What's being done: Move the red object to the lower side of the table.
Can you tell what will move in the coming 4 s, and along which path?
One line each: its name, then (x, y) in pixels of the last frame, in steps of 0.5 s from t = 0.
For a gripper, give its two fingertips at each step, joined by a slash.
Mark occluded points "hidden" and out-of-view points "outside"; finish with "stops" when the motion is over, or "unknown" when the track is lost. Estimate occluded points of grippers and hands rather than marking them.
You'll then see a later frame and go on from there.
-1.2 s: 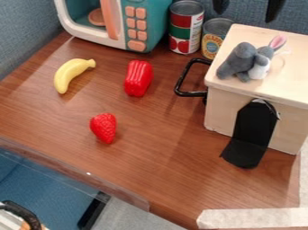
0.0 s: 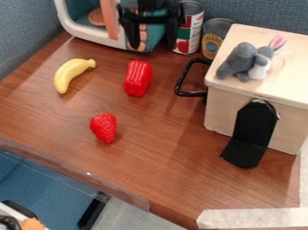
red bell pepper: (139, 78) (139, 78) (141, 78) (146, 78) (150, 80) (159, 109) (167, 148) (163, 162) (160, 167)
black robot gripper: (135, 48)/(171, 49) (120, 66)/(153, 70) (122, 79)/(153, 84) (130, 88)/(156, 93) (132, 92)/(160, 97) (138, 122)/(170, 130) (144, 158)/(177, 171) (140, 172)/(173, 185) (133, 173)/(174, 186)

